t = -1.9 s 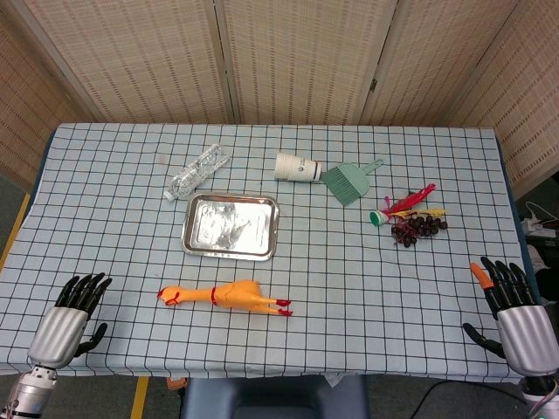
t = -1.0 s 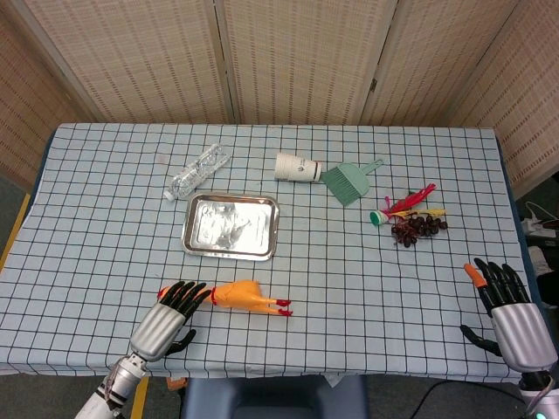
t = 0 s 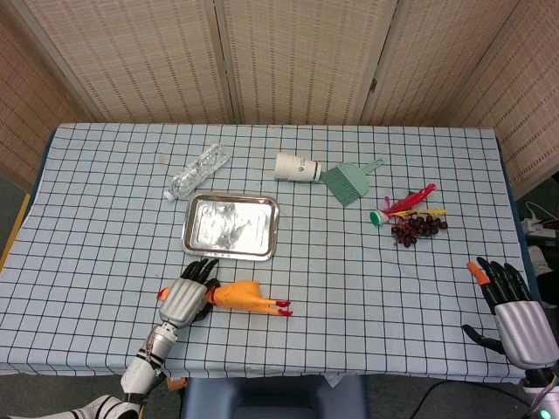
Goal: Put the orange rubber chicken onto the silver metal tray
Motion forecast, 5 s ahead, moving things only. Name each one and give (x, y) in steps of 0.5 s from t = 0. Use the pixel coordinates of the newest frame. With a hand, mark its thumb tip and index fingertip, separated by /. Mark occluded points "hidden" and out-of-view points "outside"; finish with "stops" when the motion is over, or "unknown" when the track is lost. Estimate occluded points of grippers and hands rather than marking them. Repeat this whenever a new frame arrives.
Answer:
orange rubber chicken: (227, 297) (225, 290) (225, 288) (241, 296) (249, 296) (255, 294) (256, 292) stops
left robot hand: (211, 305)/(219, 284) (211, 298)/(217, 280) (211, 297)/(217, 280) (222, 306)/(229, 286) (231, 304)/(238, 286) (238, 301)/(245, 285) (238, 299)/(245, 282) (238, 297)/(244, 280) stops
right robot hand: (464, 326)/(468, 263) (462, 326)/(467, 264) (454, 328)/(458, 266) (418, 320)/(413, 254) (350, 324)/(336, 258) (296, 326)/(280, 261) (282, 312)/(274, 251) (268, 306)/(264, 272) (266, 300)/(259, 269) (269, 303)/(260, 268) (273, 310)/(261, 259)

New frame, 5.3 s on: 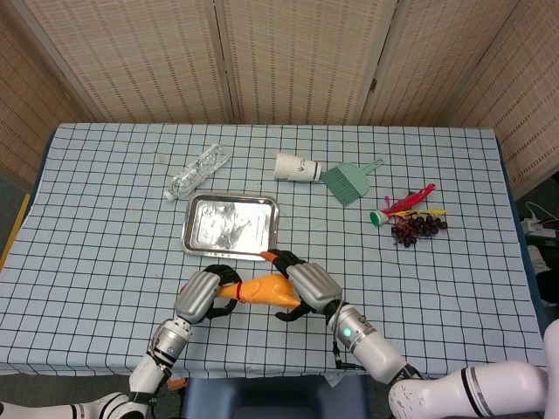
orange rubber chicken: (253, 292) (254, 293) (253, 289) (253, 291) (245, 275) (241, 249) (244, 225) (242, 215) (239, 218) (236, 228) (236, 230)
left robot hand: (236, 299)/(240, 283) (236, 299)/(240, 283) (235, 295)/(239, 279) (233, 295)/(238, 280) (223, 282)/(228, 267) (216, 258)/(219, 243) (221, 234)/(224, 220) (219, 224)/(223, 201) (217, 226)/(223, 189) (218, 236)/(226, 198) (220, 240)/(232, 201)
right robot hand: (276, 315)/(261, 254) (268, 312)/(259, 277) (268, 304)/(257, 272) (273, 314)/(260, 275) (291, 323)/(270, 254) (337, 319)/(320, 249) (368, 318)/(357, 249) (369, 316)/(357, 249) (368, 320)/(355, 253) (369, 321)/(356, 253) (373, 322)/(362, 253)

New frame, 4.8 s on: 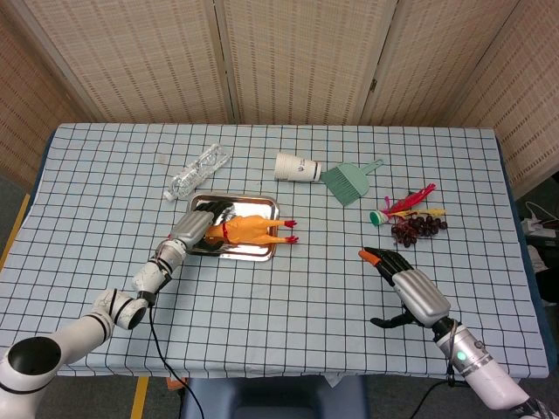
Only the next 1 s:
left robot hand: (222, 242)/(233, 204) (218, 238)/(230, 196) (133, 293)/(137, 249)
right robot hand: (370, 320)/(359, 252) (378, 326)/(368, 255) (440, 324)/(445, 260)

